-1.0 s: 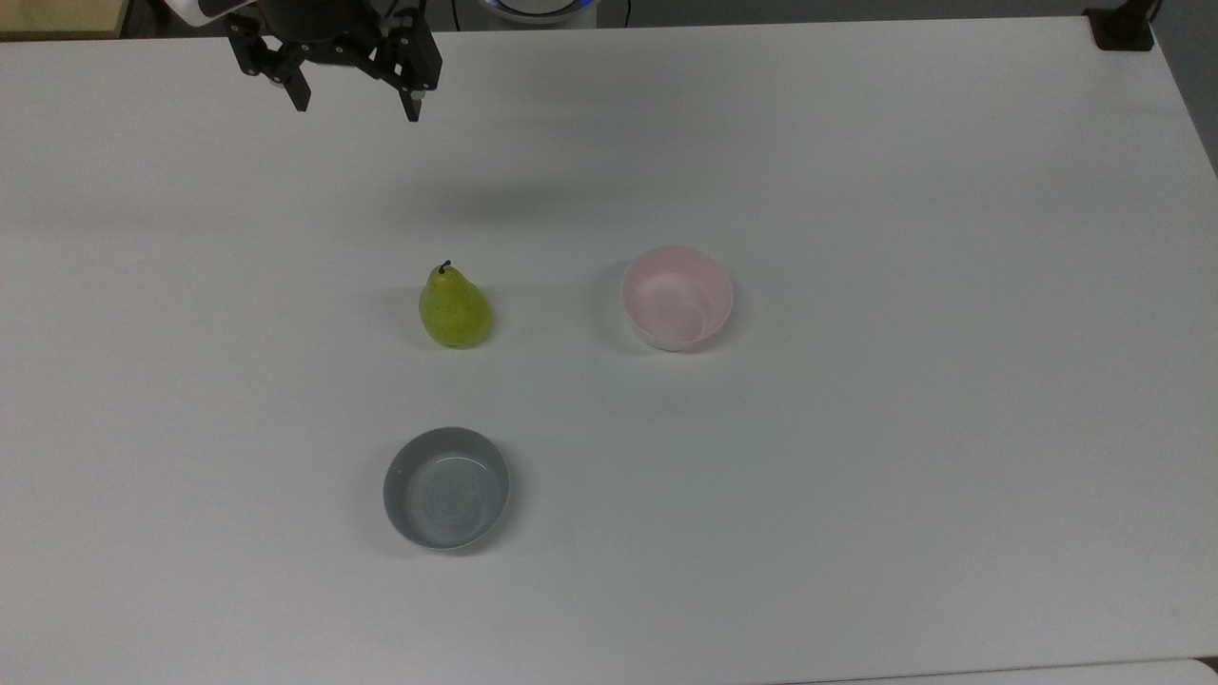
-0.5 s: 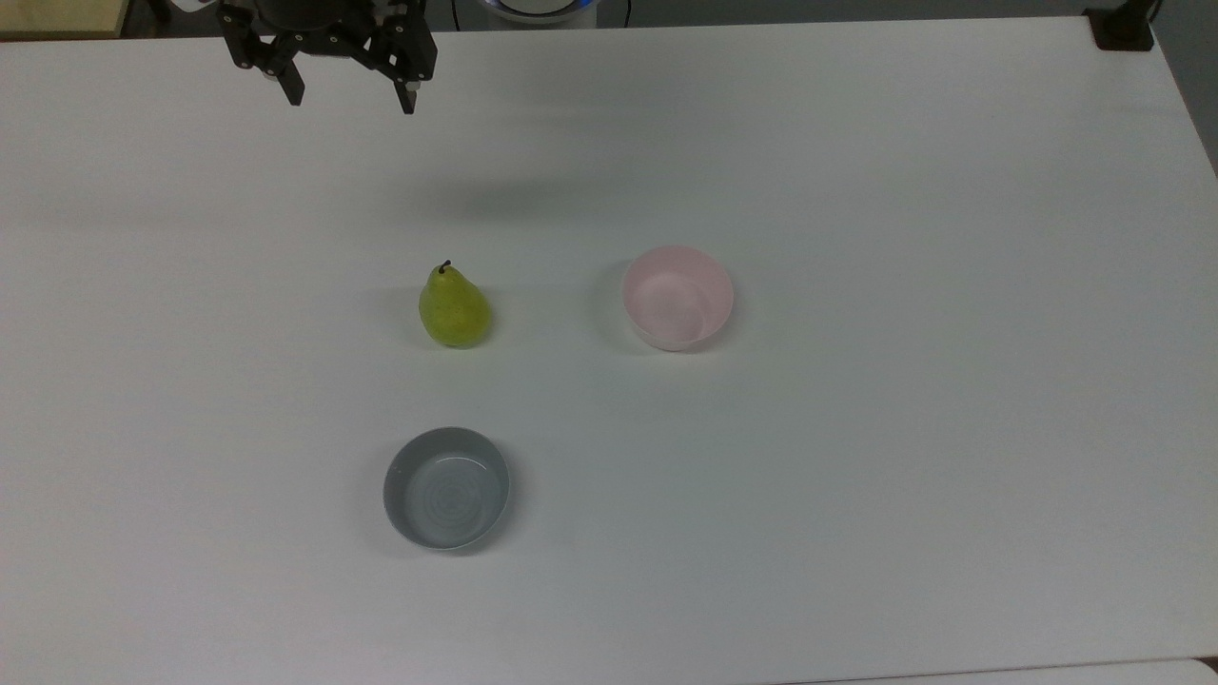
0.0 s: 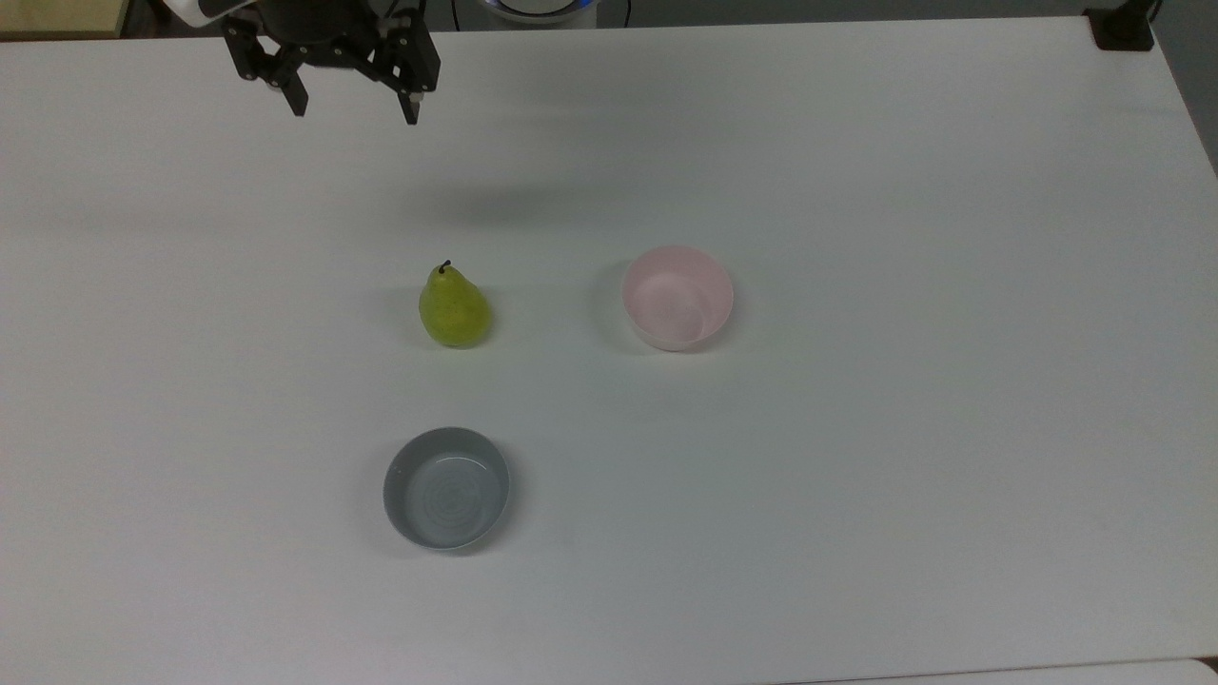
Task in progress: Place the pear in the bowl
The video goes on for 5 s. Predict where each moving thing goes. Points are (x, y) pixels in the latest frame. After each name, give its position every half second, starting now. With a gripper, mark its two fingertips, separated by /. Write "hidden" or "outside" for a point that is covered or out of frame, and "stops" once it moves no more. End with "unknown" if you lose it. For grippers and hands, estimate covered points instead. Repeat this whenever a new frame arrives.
green pear: (455, 308) (455, 308) (455, 308) (455, 308) (453, 308) (450, 309) (426, 282) (384, 213) (473, 200) (603, 209) (652, 222)
gripper: (312, 110)/(411, 117) (345, 200)/(438, 202) (389, 258)/(475, 254) (407, 284)/(489, 277) (407, 293)/(488, 286) (419, 296)/(479, 290) (408, 291)/(471, 284) (337, 192)/(410, 188) (413, 197)/(484, 188) (587, 208)/(653, 190) (611, 221)/(674, 202)

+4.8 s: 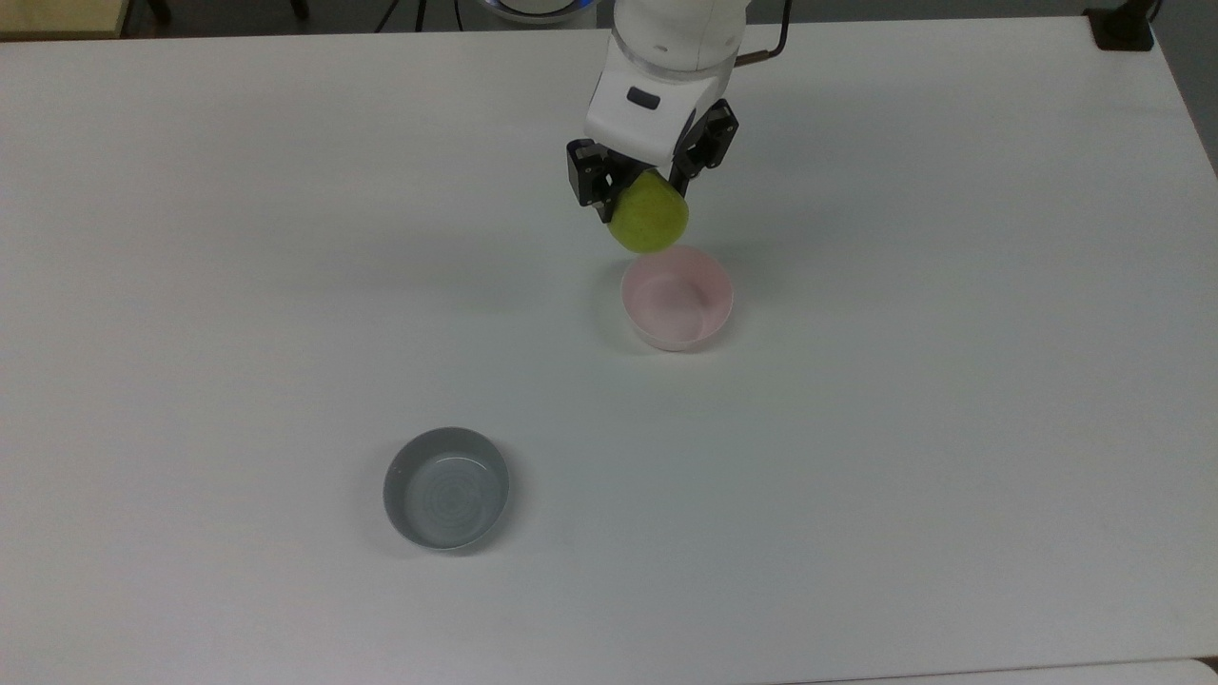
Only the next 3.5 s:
green pear: (649, 209) (659, 249) (687, 284) (688, 295) stops
gripper: (608, 211)/(673, 192) (627, 246)/(685, 226) (655, 278)/(710, 260) (647, 288)/(718, 264) (647, 289)/(722, 265) (607, 212)/(698, 198) (511, 140)/(613, 134) (373, 130)/(475, 138)

